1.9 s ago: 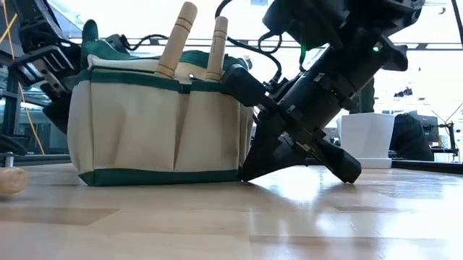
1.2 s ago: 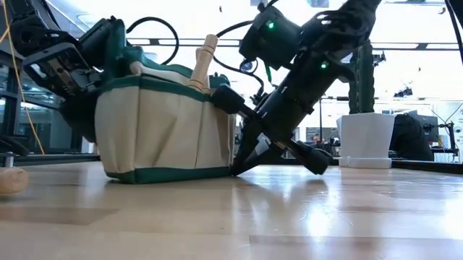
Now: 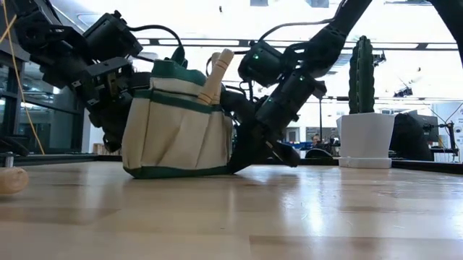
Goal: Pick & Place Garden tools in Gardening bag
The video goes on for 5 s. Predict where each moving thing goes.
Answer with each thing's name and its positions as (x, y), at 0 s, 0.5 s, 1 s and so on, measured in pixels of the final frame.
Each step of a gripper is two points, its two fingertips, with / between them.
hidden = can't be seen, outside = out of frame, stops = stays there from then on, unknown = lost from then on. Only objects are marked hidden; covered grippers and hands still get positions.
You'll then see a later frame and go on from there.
robot's left gripper: (153, 149)/(153, 149) (149, 134)/(149, 134) (124, 158)/(124, 158) (125, 160)/(125, 160) (120, 166)/(120, 166) (132, 158)/(132, 158) (150, 138)/(150, 138) (164, 116)/(164, 116) (179, 106)/(179, 106) (193, 121)/(193, 121) (190, 126)/(190, 126)
robot's right gripper: (241, 189)/(241, 189) (259, 171)/(259, 171) (276, 178)/(276, 178) (253, 158)/(253, 158) (216, 117)/(216, 117) (205, 85)/(205, 85) (187, 40)/(187, 40) (205, 36)/(205, 36) (229, 33)/(229, 33) (195, 47)/(196, 47) (132, 98)/(132, 99)

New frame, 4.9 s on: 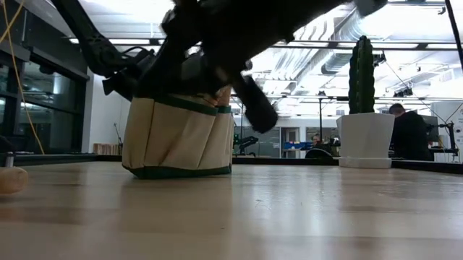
beige and green gardening bag: (177, 123) (177, 123) (177, 123) (182, 123) (185, 124) (191, 125) (199, 127) (205, 128) stops
wooden-handled garden tool: (212, 100) hidden hidden hidden hidden hidden hidden hidden hidden hidden (247, 111)
wooden-handled garden tool: (223, 100) (223, 100) hidden hidden hidden hidden hidden hidden hidden hidden (244, 108)
robot's left gripper: (188, 127)/(188, 127) (200, 134)/(200, 134) (211, 135)/(211, 135) (196, 145)/(196, 145) (182, 147)/(182, 147) (172, 144)/(172, 144) (156, 147)/(156, 147) (123, 146)/(123, 146) (115, 139)/(115, 139) (136, 111)/(136, 111) (177, 60)/(177, 60)
robot's right gripper: (134, 92)/(134, 92) (134, 103)/(134, 103) (134, 114)/(134, 114) (156, 128)/(156, 128) (170, 142)/(170, 143) (210, 130)/(210, 130) (226, 134)/(226, 135) (232, 140)/(232, 140) (232, 144)/(232, 144) (254, 79)/(254, 79) (255, 52)/(256, 52)

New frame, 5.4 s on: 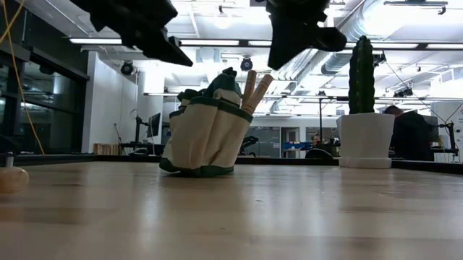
beige and green gardening bag: (205, 129) (205, 129) (204, 129) (204, 129) (196, 128) (180, 125) (170, 120) (171, 116) (182, 114) (196, 114) (209, 113)
wooden-handled garden tool: (247, 111) (247, 111) (246, 111) (247, 111) (243, 112) (232, 112) hidden hidden hidden hidden hidden
robot's left gripper: (191, 63)/(187, 62) (209, 80)/(201, 85) (209, 100)/(198, 109) (205, 105)/(202, 108) (192, 91)/(192, 91) (154, 90)/(154, 90) (140, 73)/(140, 73) (163, 46)/(163, 46) (209, 48)/(209, 48) (238, 46)/(238, 46) (252, 46)/(252, 46)
robot's right gripper: (271, 67)/(274, 69) (280, 72)/(290, 76) (287, 75)/(296, 79) (287, 75)/(297, 79) (287, 75)/(297, 79) (283, 74)/(293, 78) (281, 73)/(291, 77) (295, 73)/(306, 77) (340, 58)/(354, 63) (386, 42)/(403, 48) (387, 40)/(404, 45)

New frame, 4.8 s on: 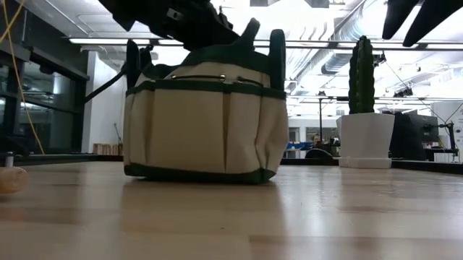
robot's left gripper: (251, 47)/(251, 47) (248, 51)/(247, 50) (236, 33)/(226, 28) (212, 14)/(203, 7) (110, 29)/(88, 8) (36, 60)/outside (8, 110)/outside outside outside outside outside
robot's right gripper: (387, 39)/(404, 45) (387, 40)/(404, 45) (387, 40)/(404, 45) (387, 40)/(404, 45) (384, 39)/(400, 45) (383, 36)/(396, 43) (387, 38)/(397, 44) (395, 40)/(404, 45) (396, 41)/(405, 45) (396, 41)/(405, 46) (393, 34)/(399, 41)

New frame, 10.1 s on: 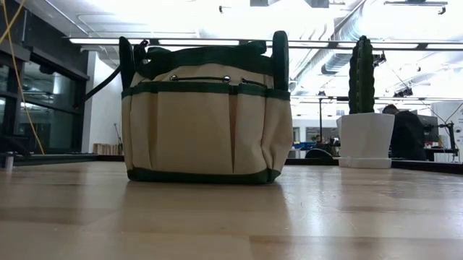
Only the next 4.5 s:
three-pronged hand rake with wooden handle: hidden hidden hidden hidden (247, 4) (212, 13) (198, 27) (198, 44) (198, 61) (198, 75)
robot's left gripper: outside outside outside outside outside (116, 5)/outside (117, 9)/outside stops
robot's right gripper: outside outside outside outside outside outside outside outside/(177, 1) (173, 13)/(176, 20) (177, 21)/(181, 27)

